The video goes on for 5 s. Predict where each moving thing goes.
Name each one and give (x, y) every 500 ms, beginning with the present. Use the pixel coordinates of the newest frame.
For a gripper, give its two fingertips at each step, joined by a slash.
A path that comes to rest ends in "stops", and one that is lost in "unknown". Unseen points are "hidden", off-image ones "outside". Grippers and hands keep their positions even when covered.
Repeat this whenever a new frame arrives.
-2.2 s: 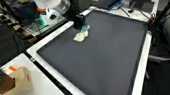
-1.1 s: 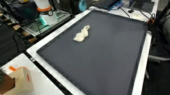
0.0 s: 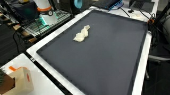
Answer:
teal measuring scoop: (78, 2) (78, 6) (78, 9) (79, 16) (81, 20) (81, 19) (82, 21) (84, 24) (86, 26) stops
gripper: outside outside (72, 2)/(79, 1) (74, 12)/(80, 9) (75, 18)/(79, 13) (75, 18)/(77, 12) (76, 22)/(79, 17) (78, 24)/(80, 19) (80, 27)/(82, 22) (81, 29)/(83, 24) (80, 31)/(82, 26)

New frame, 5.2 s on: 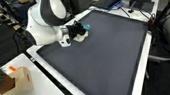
teal measuring scoop: (85, 28) (85, 28) (86, 28) (86, 29) (86, 27) (86, 23) (86, 17) (86, 9) (83, 6) (82, 5) (80, 7)
gripper: (80, 31)/(82, 27) (80, 31)/(82, 27) (80, 31)/(83, 26) (79, 31)/(82, 26) (81, 29)/(84, 25) (81, 25)/(85, 20) (82, 13)/(86, 8) (81, 2)/outside outside outside outside

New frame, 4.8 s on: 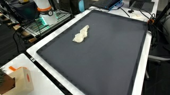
teal measuring scoop: (82, 5) (78, 11) (72, 14) (66, 17) (62, 20) (64, 22) (68, 25) (74, 27) (81, 28) (87, 26) (90, 23)
gripper: outside outside (69, 7)/(76, 10) (62, 6)/(68, 12) (66, 10)/(72, 15) (68, 12)/(73, 18) (72, 15)/(76, 19) (77, 18)/(80, 21) (84, 18)/(86, 20) (89, 16)/(90, 17) (91, 14)/(91, 13)

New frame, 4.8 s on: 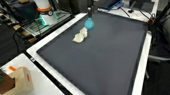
teal measuring scoop: (90, 24) (91, 21) (92, 19) (91, 18) (90, 17) (89, 19) (88, 21) (87, 24) (86, 26) (87, 27) (85, 27)
gripper: (90, 14)/(91, 15) (91, 13)/(92, 12) (90, 13)/(91, 10) (87, 14)/(89, 9) (85, 14)/(87, 8) (84, 14)/(86, 8) (82, 19)/(84, 13) (80, 23)/(83, 17) (80, 24)/(83, 18) (80, 25)/(84, 19) (80, 24)/(84, 19)

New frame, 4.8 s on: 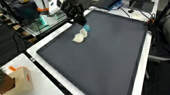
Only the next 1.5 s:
teal measuring scoop: (86, 28) (84, 27) (80, 20) (77, 14)
gripper: (80, 24)/(84, 19) (79, 22)/(84, 18) (77, 16)/(82, 13) (73, 7)/(79, 5)

